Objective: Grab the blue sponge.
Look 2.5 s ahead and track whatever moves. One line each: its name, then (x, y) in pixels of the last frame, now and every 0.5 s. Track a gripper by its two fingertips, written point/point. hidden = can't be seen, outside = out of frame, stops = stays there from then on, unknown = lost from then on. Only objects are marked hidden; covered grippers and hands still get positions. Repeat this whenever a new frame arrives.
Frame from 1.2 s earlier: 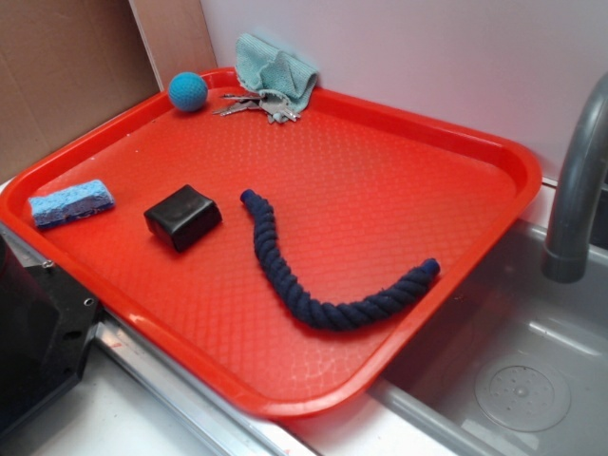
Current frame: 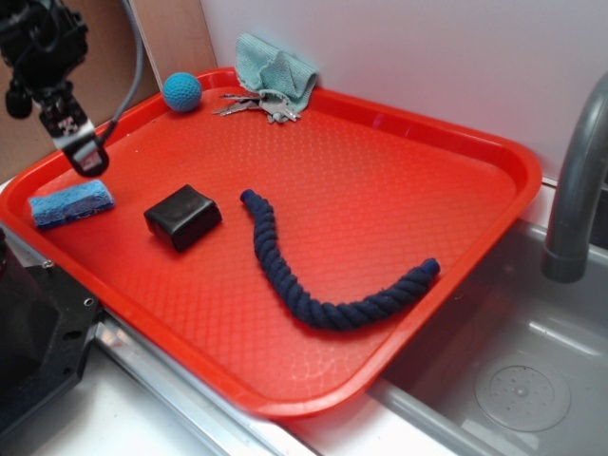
blue sponge: (71, 203) (67, 202) (63, 201) (83, 157) (103, 113) (119, 78)
robot's right gripper: (87, 123)/(107, 155) (77, 163)/(95, 195) (84, 188)/(102, 223) (88, 201)/(99, 224) (106, 134)/(127, 151) (145, 64)/(184, 68)

